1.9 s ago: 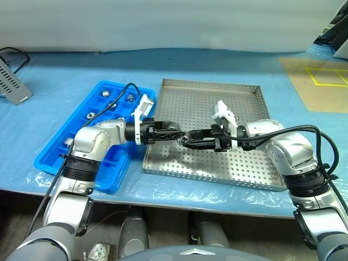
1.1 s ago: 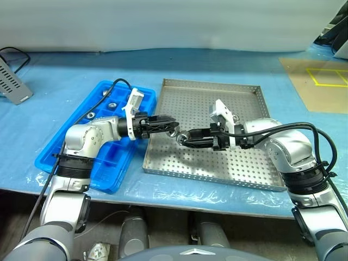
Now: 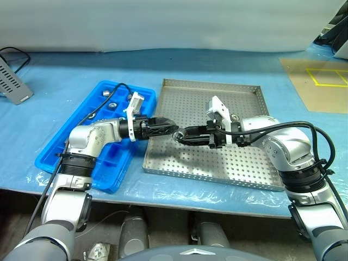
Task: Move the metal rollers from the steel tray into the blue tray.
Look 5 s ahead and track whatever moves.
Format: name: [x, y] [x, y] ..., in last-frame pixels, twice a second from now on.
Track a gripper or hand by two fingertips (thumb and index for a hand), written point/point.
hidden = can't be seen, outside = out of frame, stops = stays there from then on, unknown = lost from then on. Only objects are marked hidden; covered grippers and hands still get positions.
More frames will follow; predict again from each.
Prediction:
metal roller: [179, 135] [178, 132] [177, 129] [194, 133] [208, 144] [215, 146] [212, 144] [192, 134] [136, 124] [122, 130] [133, 136]
metal roller: hidden hidden hidden [168, 123] [170, 125] [177, 134] [177, 135] [177, 136] hidden hidden [189, 136]
metal roller: hidden hidden hidden hidden [69, 143] [68, 145] [67, 146] hidden hidden [81, 135] [82, 135]
metal roller: [234, 118] [234, 118] [234, 118] [234, 120] [232, 119] [230, 119] [229, 119] [228, 119] hidden [244, 124] [245, 124]
blue compartment tray: [98, 135] [98, 135] [98, 135] [100, 135] [98, 136] [96, 137] [95, 138] [95, 137] [101, 134] [111, 130] [111, 130]
left gripper: [178, 127]/[175, 123] [178, 125]/[174, 120] [177, 122]/[174, 118] [177, 120]/[173, 117] [178, 125]/[174, 121] [187, 139]/[182, 131] [185, 138]/[177, 124] [161, 119]/[153, 106] [111, 126]/[100, 115] [103, 136]/[89, 126] [115, 130]/[101, 120]
right gripper: [177, 141]/[184, 129] [177, 138]/[183, 126] [176, 135]/[182, 123] [192, 138]/[197, 128] [207, 149]/[212, 139] [213, 151]/[219, 142] [210, 149]/[217, 141] [190, 140]/[197, 130] [134, 130]/[140, 119] [120, 133]/[126, 121] [127, 120]/[135, 106]

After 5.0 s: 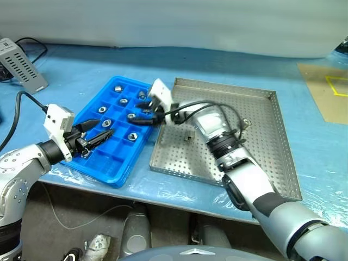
metal roller: [189, 136] [186, 135] [183, 135] [181, 138] [166, 130] hidden hidden [105, 146] [111, 147] [119, 142] [120, 140]
metal roller: [82, 135] hidden hidden hidden [164, 110] [171, 116] hidden [177, 114] [180, 115] [184, 115] [184, 115]
metal roller: [245, 124] [241, 122] [236, 121] [234, 120] [234, 120] [239, 122] [241, 123] [243, 123] [245, 125] [249, 126] [249, 126]
blue compartment tray: [111, 130] [107, 131] [103, 133] [101, 133] [101, 133] [105, 132] [109, 132] [119, 131] [121, 130] stops
left gripper: [115, 130]/[101, 120] [131, 129]/[119, 119] [148, 128]/[137, 117] [164, 124]/[153, 113] [166, 116]/[153, 105] [147, 112]/[133, 102] [131, 112]/[119, 100] [124, 107]/[111, 98] [128, 106]/[114, 99] [136, 97]/[119, 88] [133, 97]/[116, 87]
right gripper: [127, 120]/[135, 106] [151, 130]/[158, 116] [175, 141]/[180, 126] [176, 143]/[183, 134] [162, 137]/[169, 126] [123, 132]/[129, 122] [109, 140]/[115, 129] [101, 155]/[109, 141] [105, 156]/[114, 143] [114, 149]/[123, 138] [115, 147]/[123, 136]
human hand: outside outside [16, 138]/[23, 136] [66, 135]/[75, 126] [163, 106]/[165, 102] [150, 94]/[160, 85] [28, 144]/[49, 135] [38, 142]/[53, 130] outside outside outside

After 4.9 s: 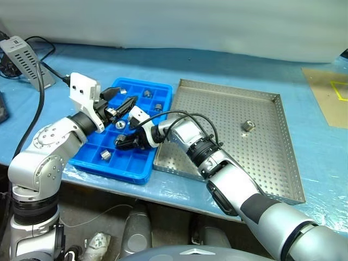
metal roller: [120, 140] hidden [122, 147] [122, 147] [122, 147] [122, 147] [123, 146] [123, 146] [119, 148] stops
metal roller: [184, 115] [183, 115] [176, 115] [173, 116] [176, 115] [174, 115] [176, 115] [176, 115] [170, 115] [165, 116] [171, 109]
metal roller: [249, 126] [249, 126] hidden hidden [240, 122] [239, 122] [240, 122] [239, 122] [234, 120] [236, 121] hidden
blue compartment tray: [123, 129] [123, 129] [116, 131] [113, 132] [113, 132] [113, 132] [115, 132] [115, 132] [109, 134] stops
left gripper: [138, 97]/[121, 88] [116, 96]/[99, 87] [136, 98]/[122, 87] [143, 97]/[129, 86] [144, 98]/[130, 86] [143, 97]/[129, 86] [145, 98]/[131, 87] [147, 97]/[133, 85] [148, 98]/[135, 86] [150, 98]/[136, 86] [140, 102]/[127, 90]
right gripper: [115, 147]/[124, 136] [114, 147]/[121, 133] [146, 111]/[156, 102] [161, 101]/[177, 93] [162, 109]/[175, 99] [159, 111]/[172, 101] [162, 112]/[177, 102] [170, 116]/[184, 108] [162, 118]/[175, 110] [160, 119]/[171, 110] [165, 114]/[176, 106]

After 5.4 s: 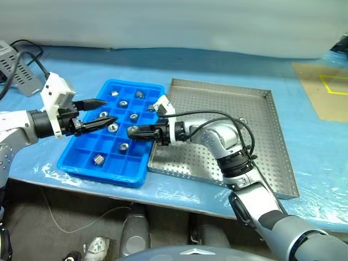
metal roller: hidden hidden [147, 133] [146, 133] [141, 135] [135, 136] stops
metal roller: [123, 147] [125, 146] [127, 146] [125, 146] [120, 148] [115, 151] stops
metal roller: [133, 132] [135, 150] [136, 168] [135, 165] [130, 166] [126, 169] stops
metal roller: [242, 123] [244, 123] [245, 124] hidden [234, 120] [228, 118] [228, 118] [225, 117] [209, 134] [190, 132] [190, 135]
blue compartment tray: [115, 132] [117, 131] [119, 130] [117, 131] [111, 134] [105, 136] stops
left gripper: [117, 118]/[108, 102] [121, 118]/[110, 103] [125, 119]/[113, 103] [137, 108]/[127, 94] [163, 108]/[154, 94] [180, 109]/[172, 94] [181, 111]/[172, 97] stops
right gripper: [129, 136]/[136, 126] [126, 148]/[134, 137] [122, 159]/[132, 148] [180, 117]/[191, 113] [224, 95]/[239, 95] [230, 105]/[248, 105] [223, 112]/[238, 110] [219, 114]/[231, 111] [200, 133]/[212, 130] [181, 131]/[193, 127] [180, 135]/[193, 129]

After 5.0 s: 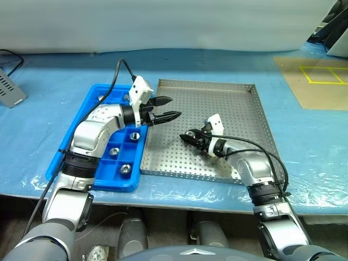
metal roller: [114, 152] hidden hidden [115, 152] [114, 152] [114, 153] [115, 152] [121, 149] [130, 145] [141, 141] [149, 139]
metal roller: [125, 169] [125, 170] [125, 170] [126, 170] [126, 170] [125, 170] [126, 170] [131, 168] [140, 163] [148, 161] [156, 159]
metal roller: [190, 135] [188, 137] [186, 140] [188, 141] [188, 139] [188, 135] [168, 121] [140, 113] [119, 124] [123, 123] [127, 122]
blue compartment tray: [104, 136] [103, 137] [103, 137] [105, 137] [104, 137] [103, 138] [105, 136] [111, 133] [124, 129] [136, 127] [147, 125]
left gripper: [182, 113]/[173, 99] [188, 124]/[181, 110] [195, 135]/[190, 120] [175, 118]/[168, 102] [171, 111]/[163, 97] [171, 110]/[163, 96] [146, 107]/[136, 93] [122, 110]/[108, 97] [80, 117]/[58, 108] [83, 134]/[59, 127] [86, 136]/[62, 130]
right gripper: [180, 135]/[193, 129] [192, 131]/[204, 127] [204, 127]/[214, 125] [191, 133]/[201, 129] [183, 138]/[193, 130] [180, 138]/[191, 130] [161, 125]/[171, 116] [132, 117]/[144, 106] [111, 129]/[122, 116] [116, 128]/[127, 116] [120, 127]/[131, 116]

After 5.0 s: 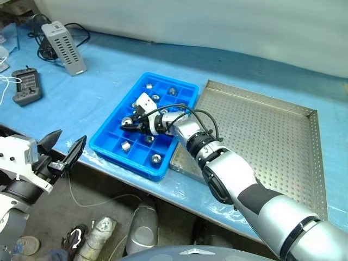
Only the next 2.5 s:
metal roller: hidden hidden hidden [161, 130] [133, 134] hidden
metal roller: [149, 139] [150, 138] [150, 138] [140, 139] [112, 149] hidden
metal roller: [156, 159] [156, 158] [157, 157] [147, 158] [122, 167] [120, 168]
metal roller: [127, 122] [124, 124] [121, 125] [114, 128] hidden [71, 153]
blue compartment tray: [147, 125] [147, 124] [148, 124] [136, 125] [101, 134] [97, 136]
left gripper: [86, 136]/[62, 130] [94, 130]/[73, 123] [103, 123]/[83, 115] [126, 113]/[110, 103] [171, 105]/[161, 93] [179, 126]/[171, 114]
right gripper: [120, 127]/[131, 116] [112, 119]/[123, 107] [104, 111]/[115, 98] [114, 101]/[125, 88] [185, 93]/[200, 85] [213, 104]/[230, 102]

